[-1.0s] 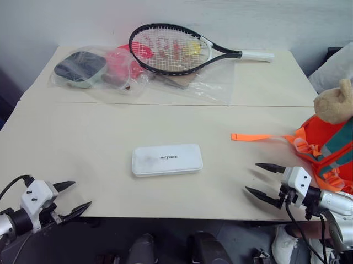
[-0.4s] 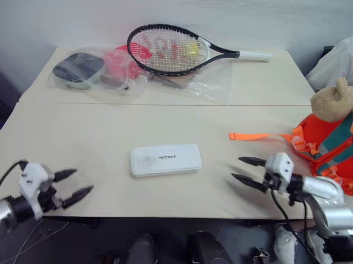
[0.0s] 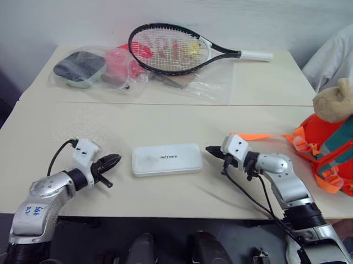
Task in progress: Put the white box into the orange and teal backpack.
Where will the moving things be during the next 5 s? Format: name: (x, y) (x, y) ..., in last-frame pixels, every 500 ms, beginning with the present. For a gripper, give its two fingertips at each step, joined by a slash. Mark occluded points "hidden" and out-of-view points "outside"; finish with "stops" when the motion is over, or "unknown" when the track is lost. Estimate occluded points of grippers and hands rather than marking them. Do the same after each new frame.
white box: (167, 160) (167, 163) (168, 166) (171, 165) (173, 163) (178, 160) (174, 157) (164, 147) (152, 147) (131, 130) (116, 127)
orange and teal backpack: (335, 150) (335, 150) (335, 150) (339, 152) (340, 154) (340, 154) (338, 152) (335, 150) (333, 145) (302, 125) (229, 121)
beige plush zipper charm: (333, 103) (333, 103) (333, 103) (338, 106) (341, 108) (341, 108) (337, 106) (333, 103) (324, 103) (267, 101) (177, 117)
left gripper: (120, 155)/(121, 157) (132, 159)/(132, 162) (117, 163)/(116, 165) (139, 154)/(130, 163) (155, 155)/(146, 164) (163, 158)/(155, 164) (159, 159)/(152, 159) (152, 153)/(146, 148) (141, 154)/(135, 150) (123, 138)/(116, 137) (111, 136)/(105, 135)
right gripper: (206, 147)/(205, 149) (203, 170)/(203, 172) (212, 171)/(212, 173) (209, 170)/(209, 172) (209, 172)/(209, 174) (215, 173)/(215, 175) (270, 179)/(269, 181) (332, 183)/(329, 184) (304, 135)/(299, 136) (259, 124)/(253, 126) (202, 143)/(193, 148)

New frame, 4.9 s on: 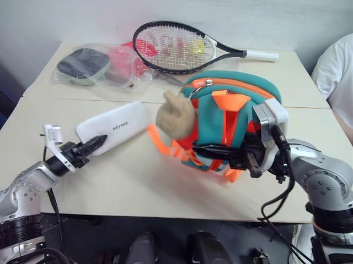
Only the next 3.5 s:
white box: (113, 128) (132, 123) (151, 118) hidden hidden hidden hidden hidden
orange and teal backpack: (228, 121) (230, 122) (231, 124) (232, 122) (226, 122) (227, 120) (224, 119) (216, 115)
beige plush zipper charm: (175, 116) (181, 121) (186, 125) (185, 121) (181, 125) (182, 122) (186, 120) (160, 140)
left gripper: (108, 136)/(101, 136) (123, 134)/(118, 131) (139, 133)/(134, 125) (191, 122)/(189, 110) (183, 126)/(188, 102) (167, 130)/(170, 101) (179, 124)/(175, 108) (157, 141)/(152, 133)
right gripper: (201, 142)/(192, 148) (205, 145)/(197, 150) (209, 147)/(201, 152) (207, 147)/(199, 152) (204, 147)/(196, 152) (204, 143)/(196, 148) (202, 140)/(194, 144) (207, 134)/(200, 137)

